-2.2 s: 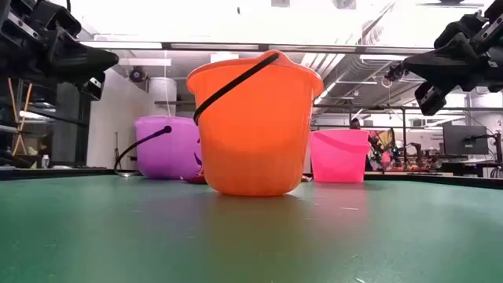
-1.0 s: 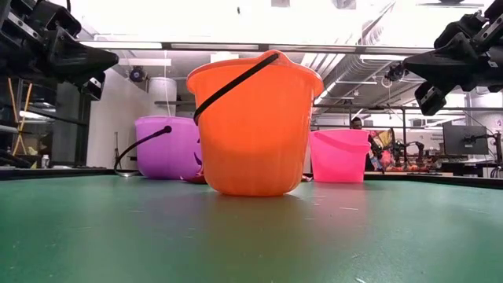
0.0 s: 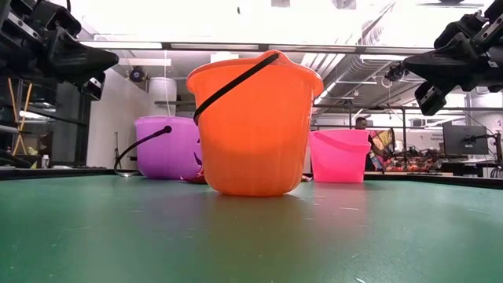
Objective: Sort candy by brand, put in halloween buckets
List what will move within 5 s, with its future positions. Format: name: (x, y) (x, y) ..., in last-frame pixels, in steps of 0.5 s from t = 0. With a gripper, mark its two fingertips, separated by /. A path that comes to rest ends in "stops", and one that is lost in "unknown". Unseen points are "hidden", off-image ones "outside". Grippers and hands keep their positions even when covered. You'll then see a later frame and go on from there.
robot's left gripper: (116, 60)/(116, 60) (116, 60)/(116, 60) (116, 60)/(116, 60) (116, 60)/(116, 60) outside (94, 24)/outside outside outside outside outside outside

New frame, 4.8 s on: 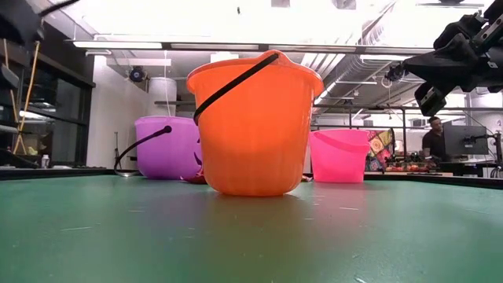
robot's left gripper: outside outside outside (52, 87)/(52, 87) (175, 79)/(175, 79) (171, 104)/(177, 103) (193, 44)/(197, 26) outside outside outside outside
robot's right gripper: (406, 66)/(406, 66) (406, 66)/(406, 66) (406, 66)/(406, 66) (406, 66)/(406, 66) (406, 66)/(406, 66) (406, 66)/(406, 66) (406, 66)/(406, 66) (395, 32)/(395, 32) (362, 8)/(361, 13) outside outside

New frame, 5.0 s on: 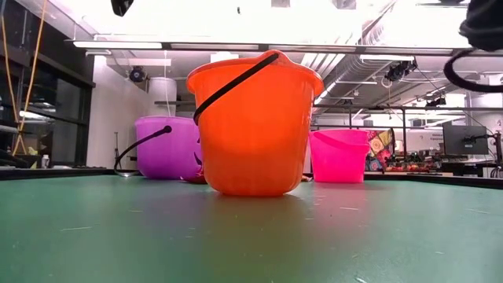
yellow candy packet: hidden hidden hidden hidden hidden hidden hidden hidden (347, 80) (207, 57) (178, 97)
robot's left gripper: outside outside outside (166, 2)/outside (166, 3)/outside (166, 4)/outside (166, 4)/outside (166, 4)/outside outside outside outside
robot's right gripper: outside outside outside outside outside outside outside outside (345, 82)/(345, 82) (217, 71)/(217, 71) (186, 102)/(186, 102)

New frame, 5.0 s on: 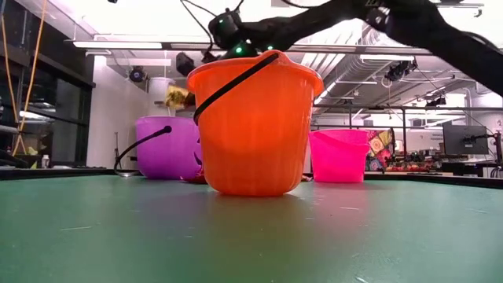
robot's left gripper: outside outside (192, 20)/outside (176, 13)/outside (175, 21)/(176, 4) (179, 31)/(186, 15) (185, 22)/(191, 6) (185, 21)/(191, 7) outside outside outside
robot's right gripper: (186, 102)/(186, 102) (187, 84)/(201, 94) (258, 73)/(267, 78) (268, 113)/(281, 121) (269, 155)/(289, 158) (263, 159)/(281, 161) (266, 163)/(276, 163) (271, 179)/(278, 179) (227, 101)/(228, 101) (193, 92)/(195, 94) (194, 74)/(206, 88)

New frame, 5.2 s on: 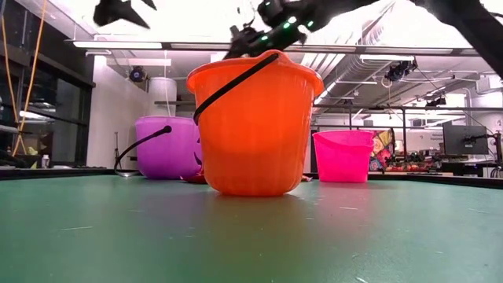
robot's left gripper: (148, 30)/(155, 14) outside outside outside outside (171, 84)/(171, 84) (174, 113)/(179, 112) (180, 94)/(188, 86) (187, 82)/(194, 73) stops
robot's right gripper: (220, 64)/(231, 76) (269, 68)/(276, 77) (270, 70)/(277, 77) (271, 70)/(278, 78) (271, 68)/(277, 78) (276, 62)/(284, 76) (318, 49)/(325, 60) (462, 45)/(472, 75) outside outside outside

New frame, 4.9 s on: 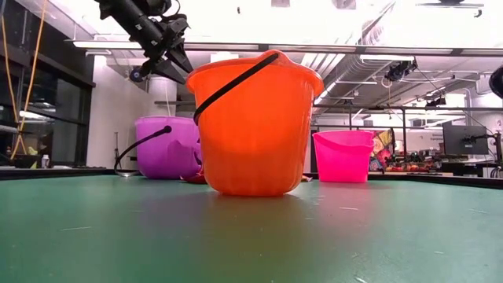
purple pumpkin bucket: (171, 148) (171, 148) (171, 148) (171, 148) (171, 148) (171, 148) (171, 148) (170, 147) (167, 143) (161, 141) (144, 146)
yellow candy packet: hidden hidden (274, 46) (192, 79) hidden hidden hidden hidden hidden hidden hidden
robot's left gripper: (186, 82)/(194, 74) (190, 56)/(196, 47) (183, 10)/outside outside outside outside (209, 12)/outside (225, 90)/(233, 83) (238, 140)/(246, 138) (238, 167)/(244, 167) (237, 168)/(243, 170)
robot's right gripper: outside outside (266, 41)/(266, 41) (194, 70)/(194, 70) (180, 85)/(184, 89) (211, 88)/(222, 95) (277, 93)/(287, 99) (317, 78)/(330, 92) (314, 85)/(326, 103) stops

